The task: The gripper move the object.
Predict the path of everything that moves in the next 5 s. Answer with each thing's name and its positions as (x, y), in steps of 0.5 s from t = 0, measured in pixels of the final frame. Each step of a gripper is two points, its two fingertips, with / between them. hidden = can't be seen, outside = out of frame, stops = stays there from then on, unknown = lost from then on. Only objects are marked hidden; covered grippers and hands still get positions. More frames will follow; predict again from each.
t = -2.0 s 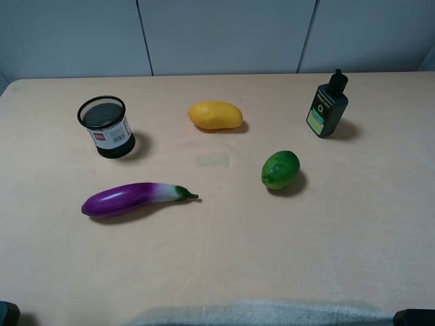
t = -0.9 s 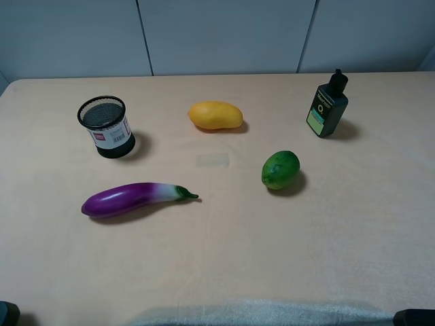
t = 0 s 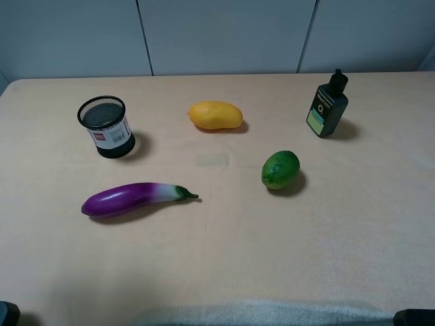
black robot gripper: outside outside (18, 77)/(59, 85) (88, 90)/(121, 106) (103, 112)/(133, 128) (108, 126)/(138, 143) (111, 135)/(140, 152) (113, 137)/(141, 154) (113, 138)/(142, 154) (118, 140)/(138, 152) (121, 138)/(134, 146)

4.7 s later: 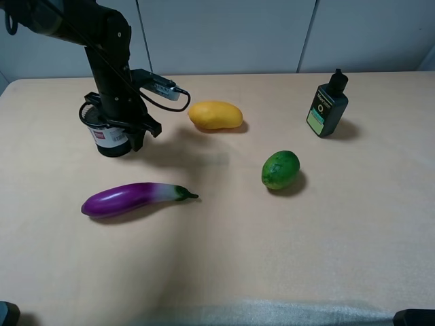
black mesh pen holder with white label: (107, 126) (107, 120) (106, 113) (111, 95) (121, 71) (131, 46) (149, 52) (161, 79) (161, 90) (163, 90) (166, 91)
black robot gripper: (120, 142)/(136, 151) (121, 137)/(132, 143) (122, 131)/(129, 135) (129, 114)/(134, 118) (139, 89)/(144, 93) (149, 65)/(155, 68) (165, 70)/(170, 73) (174, 97)/(178, 100) (173, 108)/(178, 111) (176, 109)/(180, 111) (178, 109)/(183, 112)

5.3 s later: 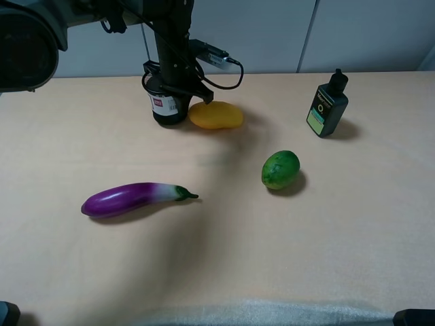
black robot gripper: (177, 113)/(182, 116) (176, 116)/(182, 119) (173, 114)/(184, 120) (168, 109)/(189, 120) (163, 98)/(192, 113) (157, 59)/(190, 74) (131, 6)/(170, 22) (59, 1)/(98, 20) (0, 42)/(16, 58) outside outside

